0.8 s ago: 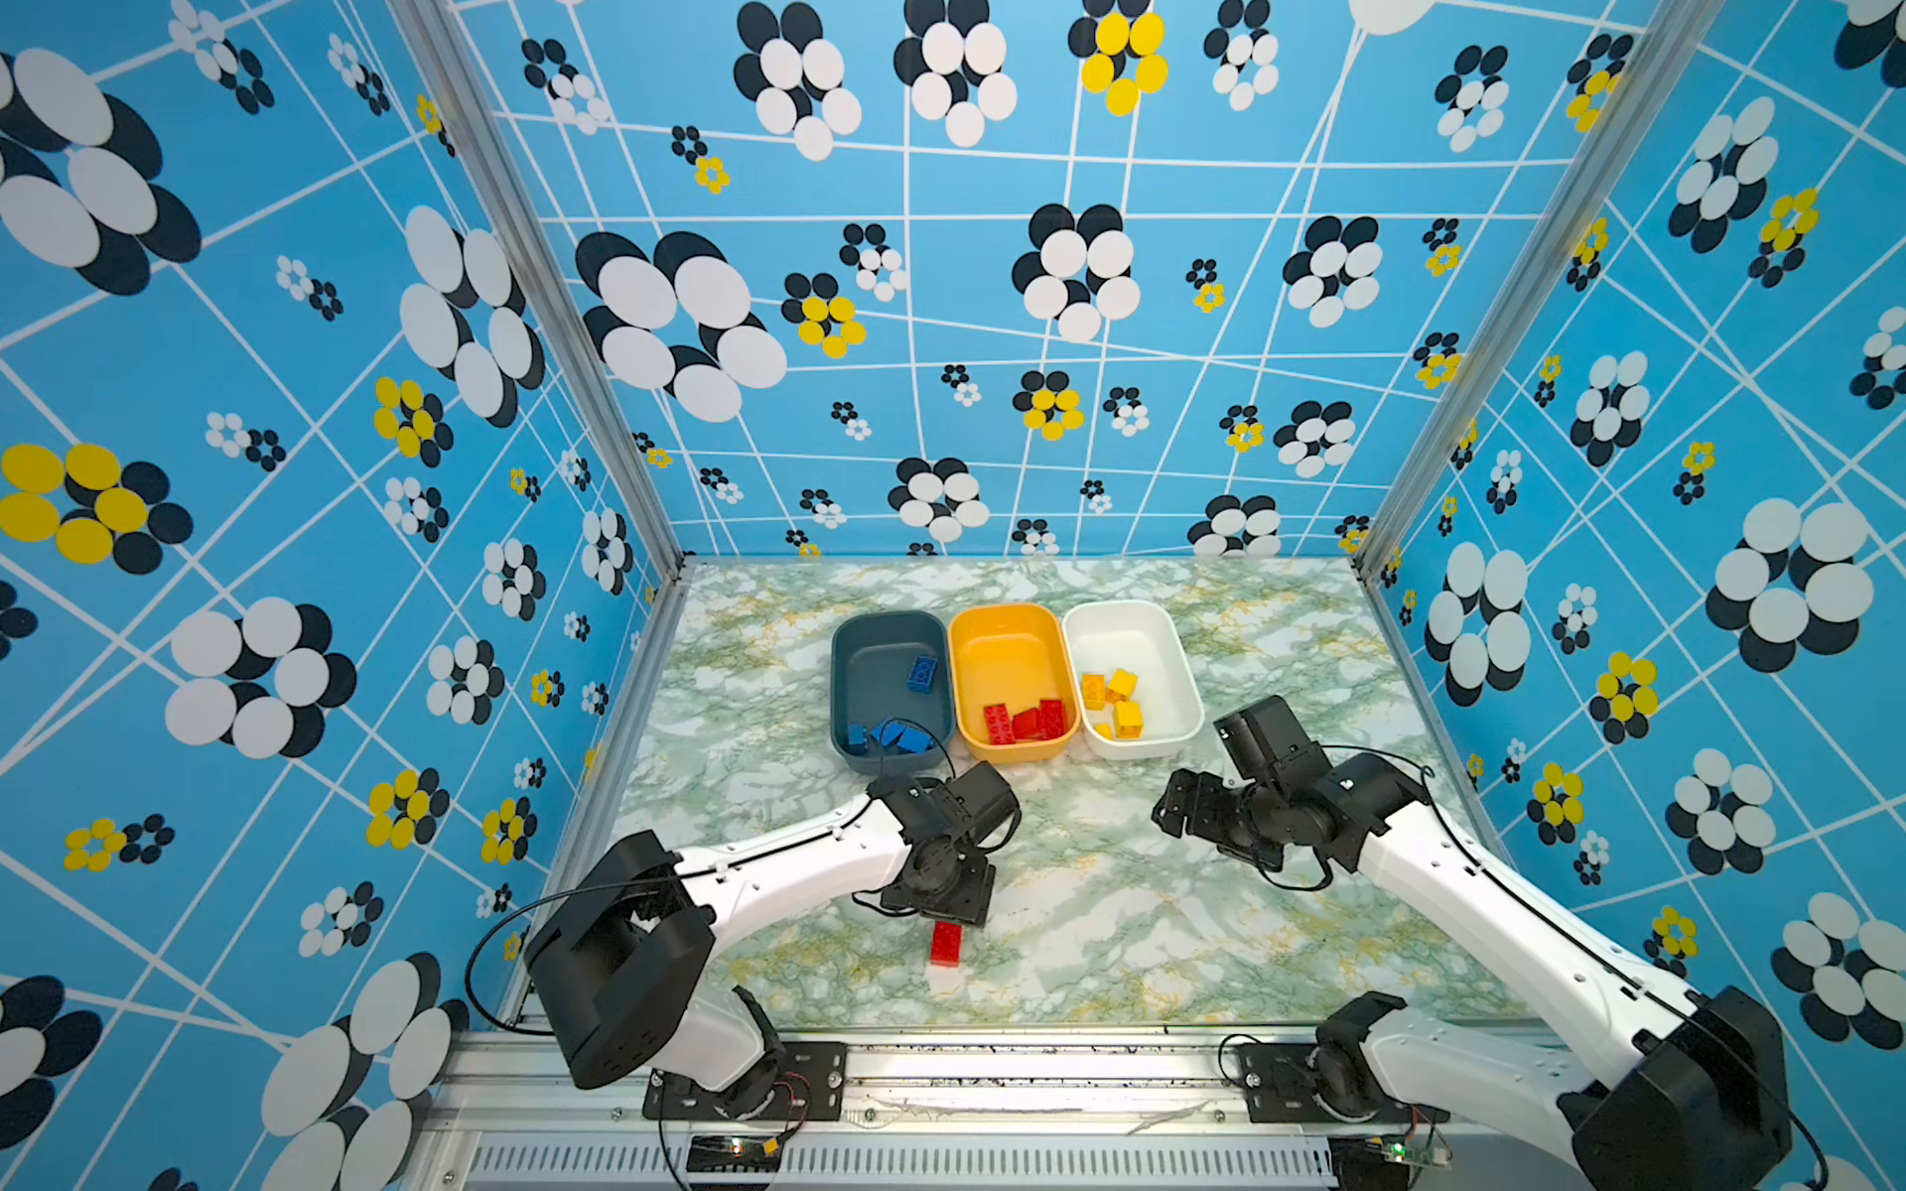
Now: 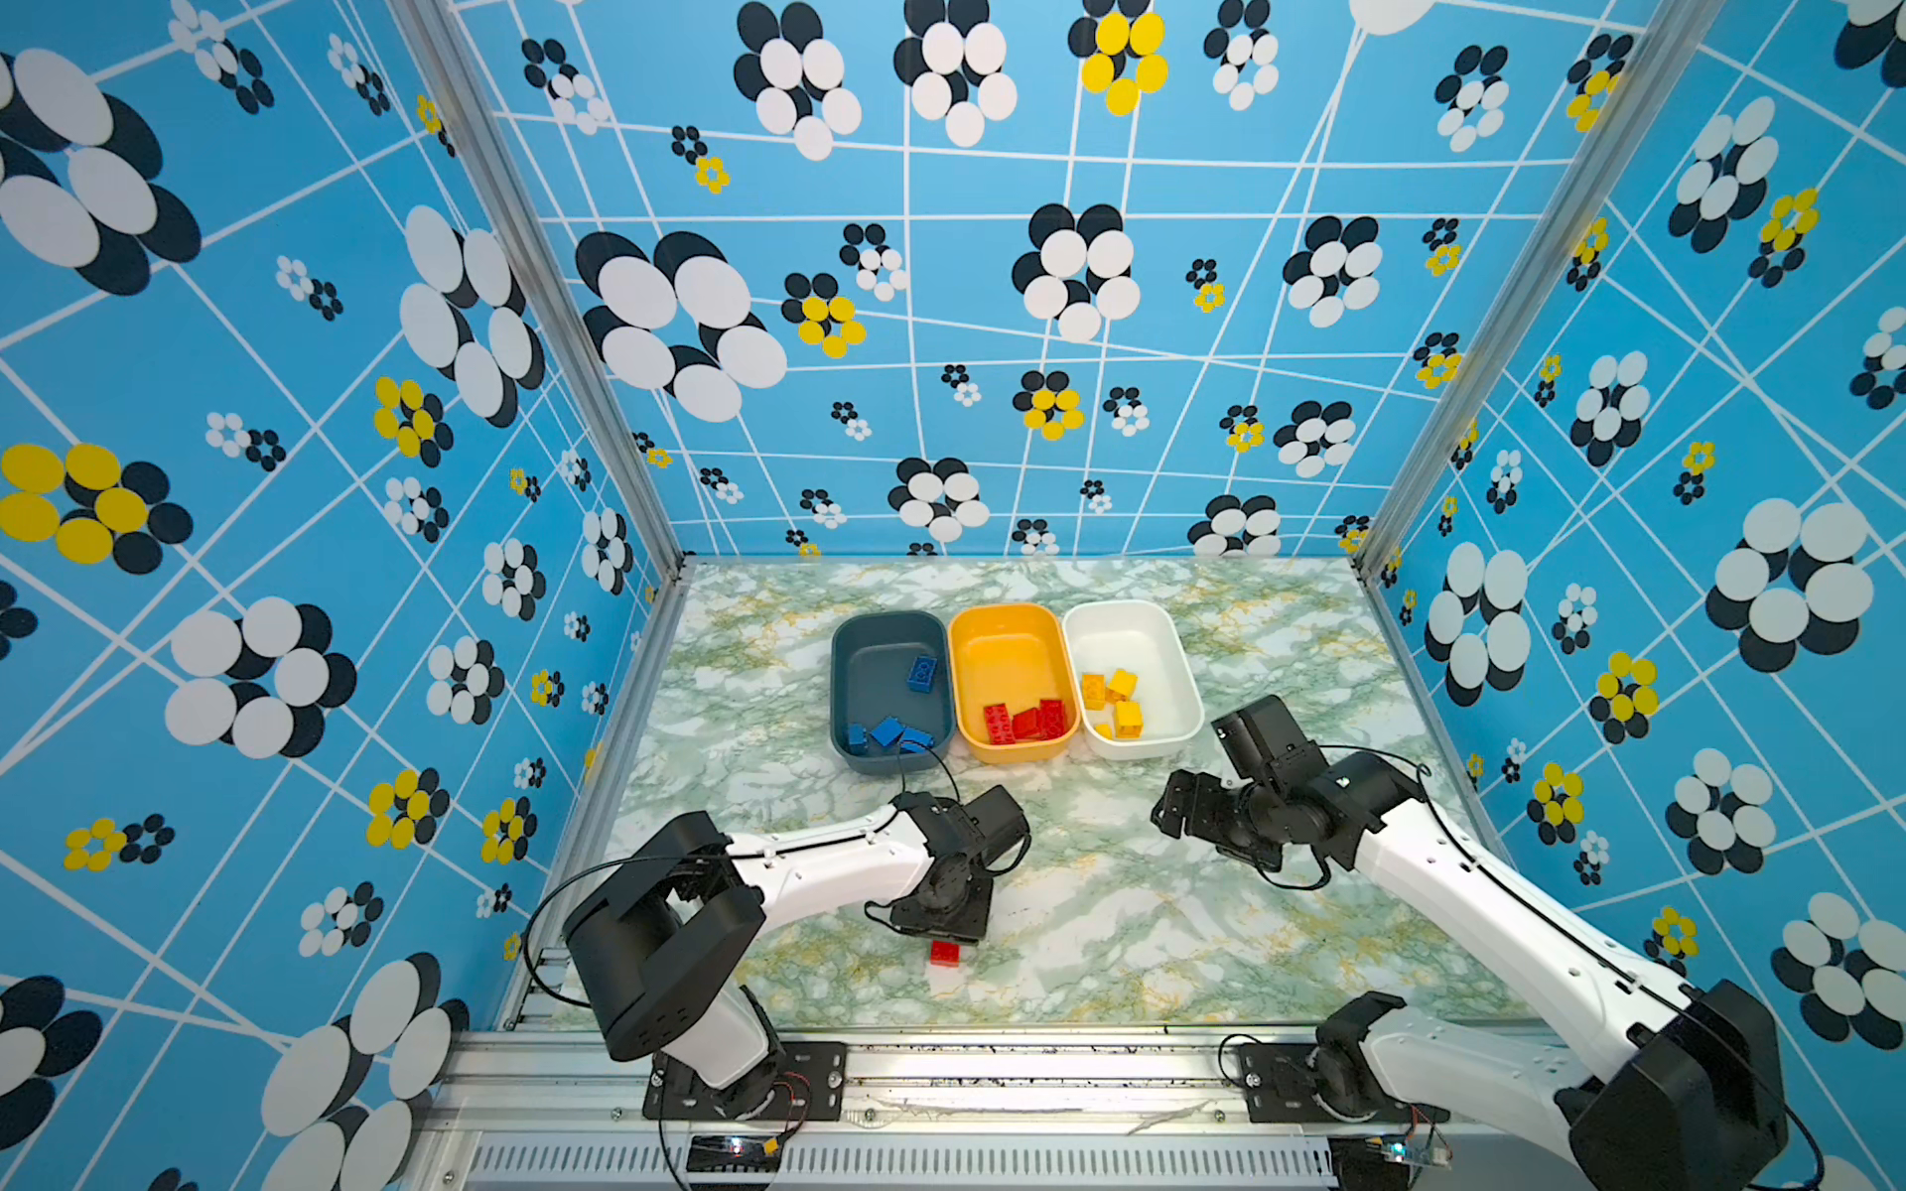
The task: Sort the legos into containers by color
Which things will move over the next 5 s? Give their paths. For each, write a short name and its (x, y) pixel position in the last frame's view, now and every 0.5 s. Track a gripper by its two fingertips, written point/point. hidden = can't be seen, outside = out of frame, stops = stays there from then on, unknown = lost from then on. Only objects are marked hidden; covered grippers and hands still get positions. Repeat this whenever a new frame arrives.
red lego brick: (944, 941) (977, 891) (1016, 782) (1028, 700) stops
robot's left gripper: (934, 929)/(968, 934) (960, 894)/(986, 898) (1007, 773)/(1033, 776) (1024, 674)/(1049, 674) (1008, 674)/(1039, 674) (987, 679)/(1042, 679) (922, 683)/(992, 684) (803, 730)/(876, 723) (747, 740)/(821, 726) (742, 730)/(816, 722) (749, 718)/(819, 710)
robot's right gripper: (1154, 816)/(1219, 840) (1154, 817)/(1218, 840) (1154, 816)/(1218, 839) (1155, 814)/(1219, 838) (1154, 805)/(1219, 829) (1151, 792)/(1216, 816) (1153, 771)/(1227, 792) (1182, 726)/(1259, 739) (1237, 711)/(1314, 720) stops

